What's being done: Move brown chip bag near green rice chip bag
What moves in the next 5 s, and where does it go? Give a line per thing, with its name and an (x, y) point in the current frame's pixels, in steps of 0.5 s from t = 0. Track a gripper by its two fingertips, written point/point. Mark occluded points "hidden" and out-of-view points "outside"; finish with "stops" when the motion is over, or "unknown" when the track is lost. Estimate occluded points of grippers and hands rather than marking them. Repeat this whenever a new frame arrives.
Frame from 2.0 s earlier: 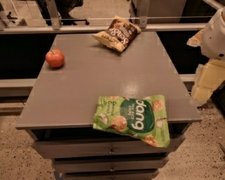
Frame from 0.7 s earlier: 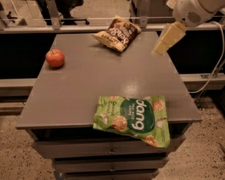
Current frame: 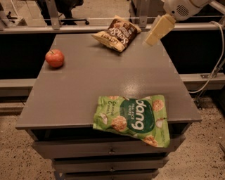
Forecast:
brown chip bag: (117, 34) (117, 34) (117, 34) (117, 34) (117, 34) (118, 34) (118, 34) (121, 32) (121, 24) (121, 26) (124, 32)
robot gripper: (146, 46)/(144, 42) (128, 44)/(127, 40) (106, 44)/(105, 40) (88, 46)/(87, 43) (91, 47)/(90, 44) (98, 48)/(97, 43) (109, 47)/(105, 40) (113, 38)/(111, 34) (117, 23)/(115, 21) (121, 23)/(119, 20) (126, 28)/(124, 24)

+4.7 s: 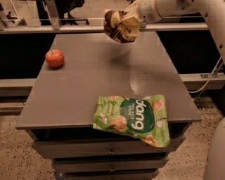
brown chip bag: (122, 26) (126, 35) (127, 38) (127, 38) (135, 38) (146, 41) (149, 44) (149, 52) (151, 64) (151, 73) (150, 78)
robot gripper: (122, 23)/(121, 20) (128, 30)/(126, 26) (130, 33)/(128, 29) (132, 33)/(130, 29) (144, 32)/(141, 28) (158, 34)/(155, 29) (162, 37)/(158, 32) (161, 45)/(157, 39) (165, 59)/(160, 53) (167, 74)/(161, 67) (169, 82)/(161, 75)

